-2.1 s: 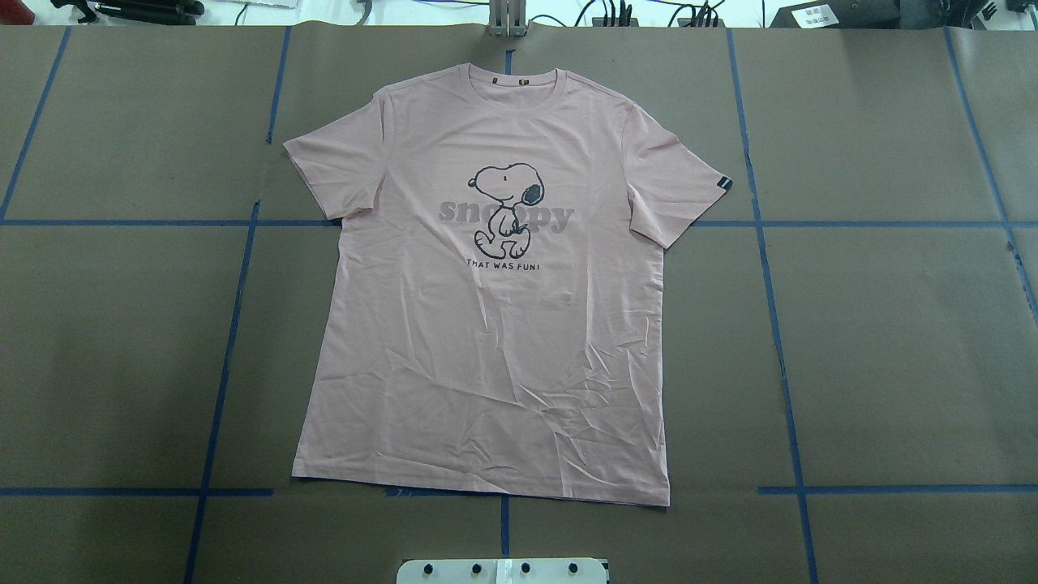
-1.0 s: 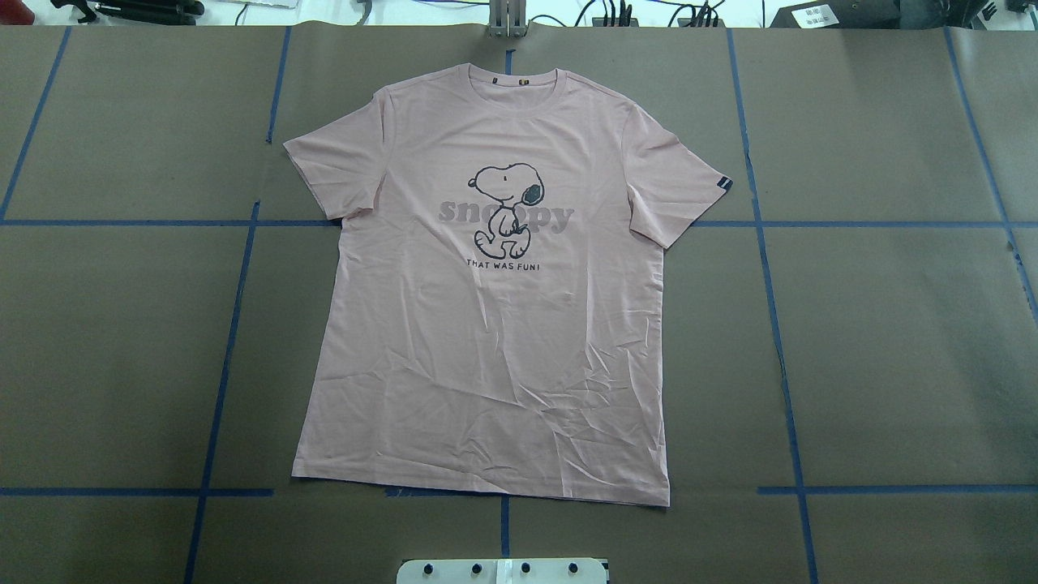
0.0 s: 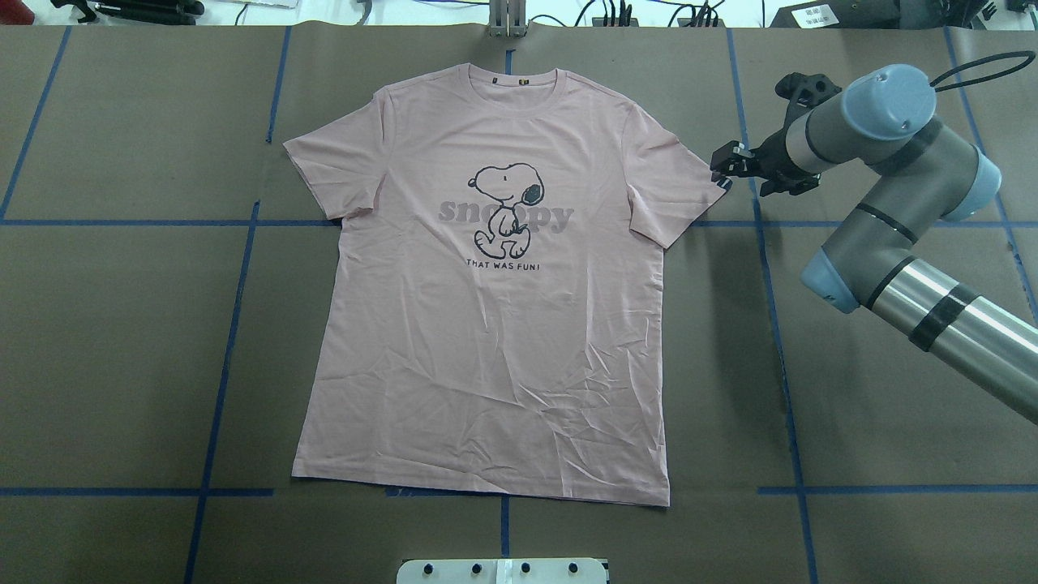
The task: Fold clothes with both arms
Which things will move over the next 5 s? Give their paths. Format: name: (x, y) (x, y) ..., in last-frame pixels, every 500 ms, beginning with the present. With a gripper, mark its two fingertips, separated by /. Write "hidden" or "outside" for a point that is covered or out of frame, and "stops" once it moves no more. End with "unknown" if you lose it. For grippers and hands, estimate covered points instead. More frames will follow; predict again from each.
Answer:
robot's left gripper: outside outside outside outside outside outside outside (31, 147)/(90, 151) (180, 124)/(240, 127) (234, 120)/(286, 124) (255, 130)/(299, 135)
robot's right gripper: (716, 176)/(763, 190) (699, 175)/(740, 186) (703, 176)/(725, 182) (705, 178)/(706, 178) (654, 156)/(655, 156) (607, 159)/(609, 159) (577, 158)/(611, 163) (603, 158)/(657, 166) (729, 178)/(784, 191) (816, 224)/(870, 240) (823, 229)/(878, 245)

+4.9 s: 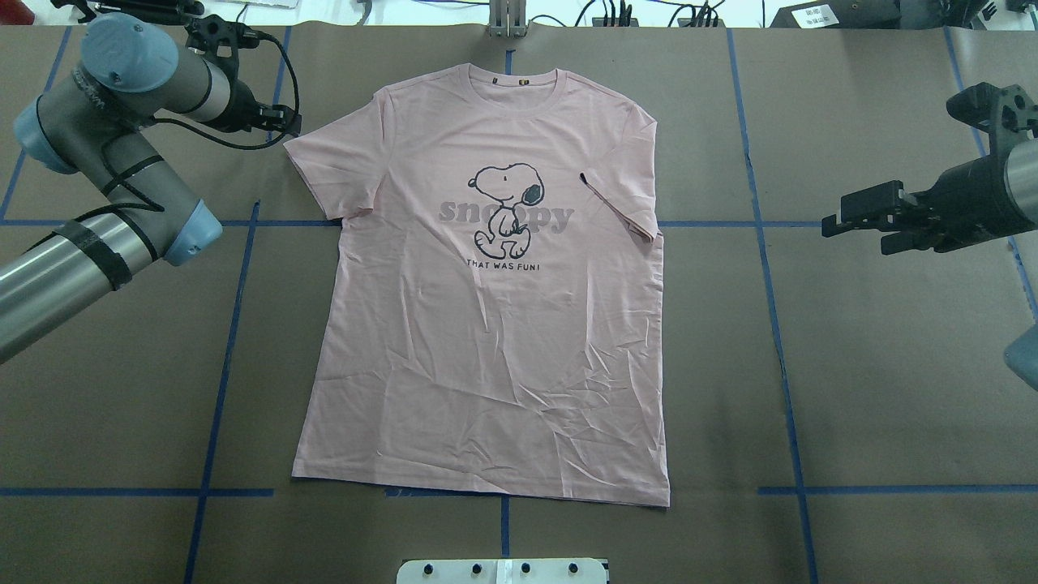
robot's left gripper: (251, 127)/(298, 132) (271, 143)/(302, 148) (287, 145)/(302, 147) (313, 130)/(314, 130) (368, 140)/(368, 139) (408, 129)/(409, 129) (412, 128)/(424, 127) (384, 160)/(429, 154) (353, 219)/(397, 208) (336, 230)/(380, 219) (334, 229)/(378, 218)
robot's right gripper: (823, 229)/(878, 245) (823, 229)/(877, 245) (822, 229)/(877, 246) (816, 228)/(870, 245) (802, 219)/(856, 235) (793, 214)/(847, 231) (788, 215)/(843, 230) (749, 222)/(804, 239) (672, 282)/(728, 305) (626, 352)/(678, 383) (612, 421)/(663, 459)

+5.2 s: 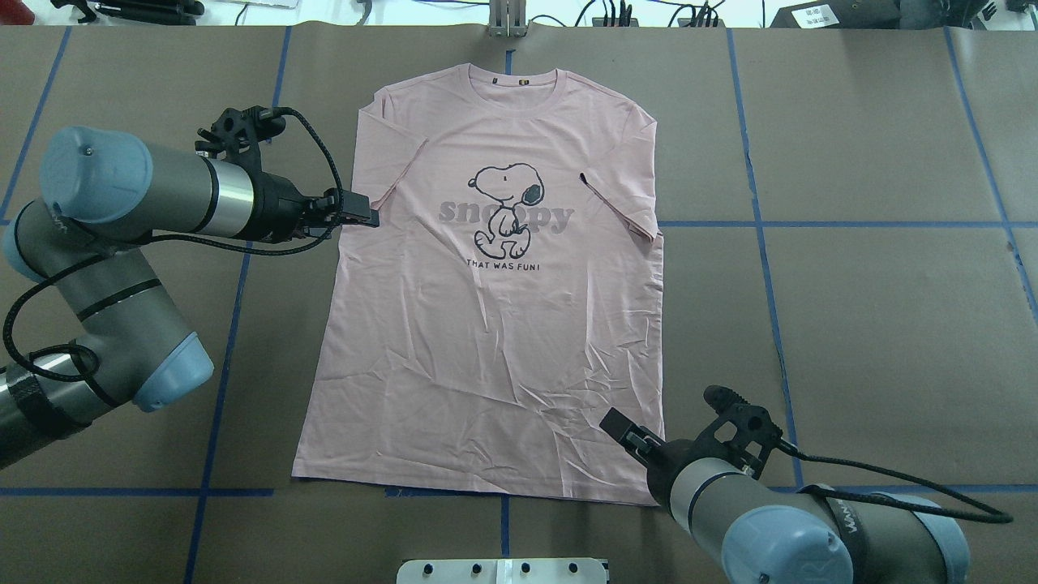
robot's left gripper: (334, 230)/(377, 218) (332, 230)/(377, 219) (332, 230)/(376, 218) (332, 230)/(376, 218) (332, 230)/(376, 218) (331, 229)/(376, 217) (322, 244)/(366, 226) (288, 372)/(332, 354) (279, 443)/(324, 426) (283, 469)/(323, 455) (294, 472)/(317, 464)
robot's right gripper: (613, 438)/(663, 479) (625, 471)/(672, 513) (632, 483)/(675, 520) (638, 486)/(675, 518) (649, 492)/(668, 508) (655, 496)/(661, 501) (648, 494)/(648, 495) stops

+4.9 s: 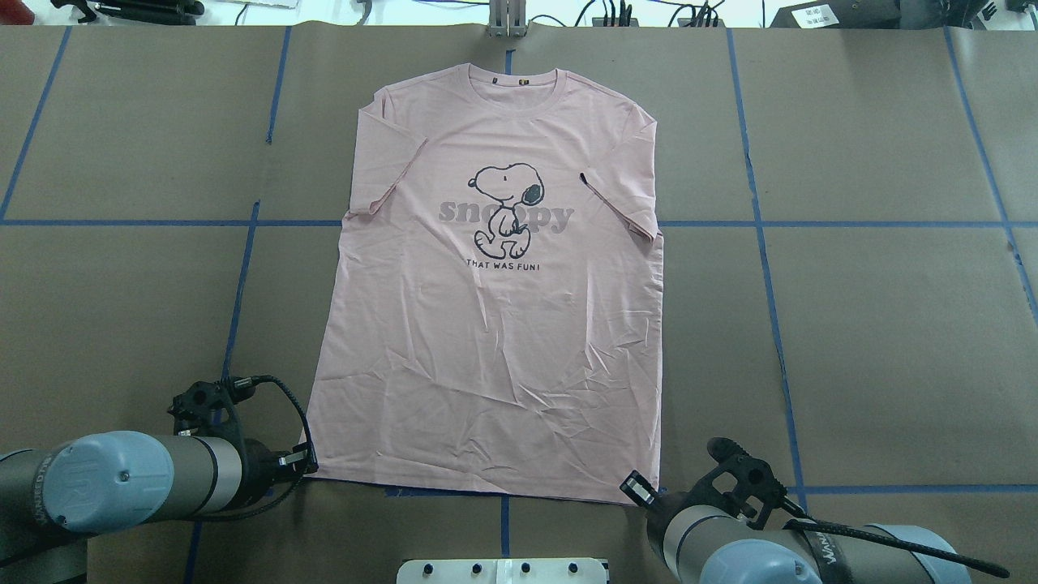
pink Snoopy T-shirt: (498, 290) (498, 290) (498, 290) (502, 314) (506, 341) (503, 313) (499, 254) (495, 232) stops
robot's left gripper: (292, 472)/(318, 463) (299, 473)/(315, 467) (313, 473)/(314, 472) (337, 512)/(338, 511) (342, 550)/(343, 549) (334, 454)/(335, 453) (336, 283)/(337, 282) (310, 199)/(311, 198) (324, 175)/(325, 175) stops
robot's right gripper: (647, 499)/(647, 499) (646, 499)/(647, 499) (647, 497)/(647, 498) (675, 496)/(676, 496) (725, 504)/(725, 505) (691, 396)/(692, 397) (669, 230)/(669, 231) (657, 138)/(657, 138) (622, 115)/(623, 115) (626, 123)/(627, 123) (626, 126)/(626, 127)

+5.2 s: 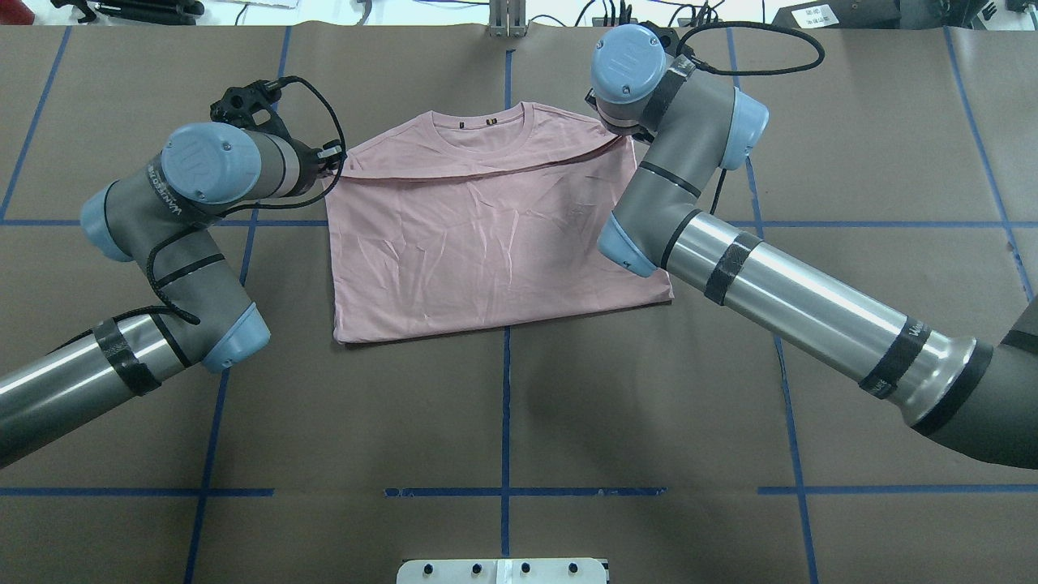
pink Snoopy T-shirt: (495, 227) (495, 227) (495, 227) (495, 227) (495, 227) (495, 227) (501, 234) (525, 268) (578, 367) (602, 414) (602, 414)
robot's left gripper: (326, 170)/(329, 169) (325, 173)/(339, 166) (340, 168)/(355, 161) (343, 169)/(359, 161) (345, 168)/(361, 160) (346, 169)/(362, 160) (348, 168)/(363, 159) (352, 165)/(368, 156) (370, 173)/(385, 163) (403, 233)/(420, 219) (398, 349)/(427, 331)
robot's right gripper: (623, 128)/(625, 130) (595, 133)/(618, 148) (600, 180)/(642, 208) (624, 255)/(668, 285) (640, 269)/(680, 297) (650, 280)/(673, 296) (666, 301)/(668, 303) (678, 380)/(680, 381) (696, 570)/(698, 571) outside (667, 467)/(729, 504)

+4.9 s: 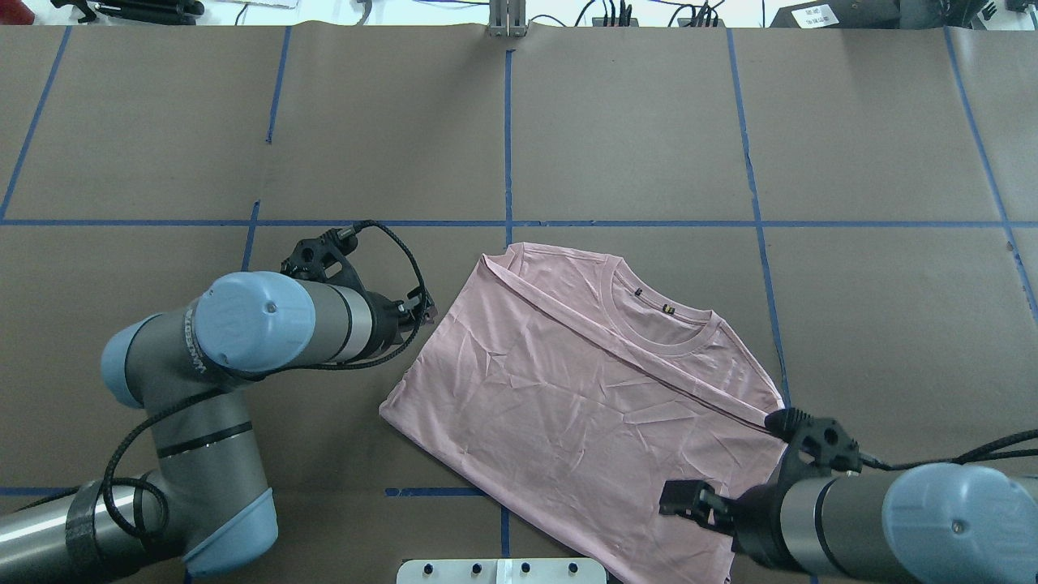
pink Snoopy T-shirt: (602, 414) (602, 414) (602, 414) (602, 414) (601, 412) (598, 408) (596, 403) (542, 365) (486, 315) (441, 260) (441, 260)
robot's left gripper: (404, 330)/(430, 314) (385, 393)/(419, 375) (385, 408)/(419, 390) (380, 423)/(413, 406) (377, 426)/(407, 411) (394, 419)/(395, 418) (388, 397)/(388, 397) (345, 289)/(346, 288) (360, 138)/(360, 138) (349, 101)/(357, 97) (337, 128)/(354, 120)
robot's right gripper: (666, 509)/(726, 541) (681, 357)/(737, 394) (667, 342)/(724, 378) (667, 343)/(723, 378) (666, 343)/(723, 379) (667, 345)/(722, 380) (666, 344)/(722, 379) (666, 342)/(722, 378) (661, 339)/(716, 376) (607, 343)/(662, 378) (518, 362)/(566, 401)

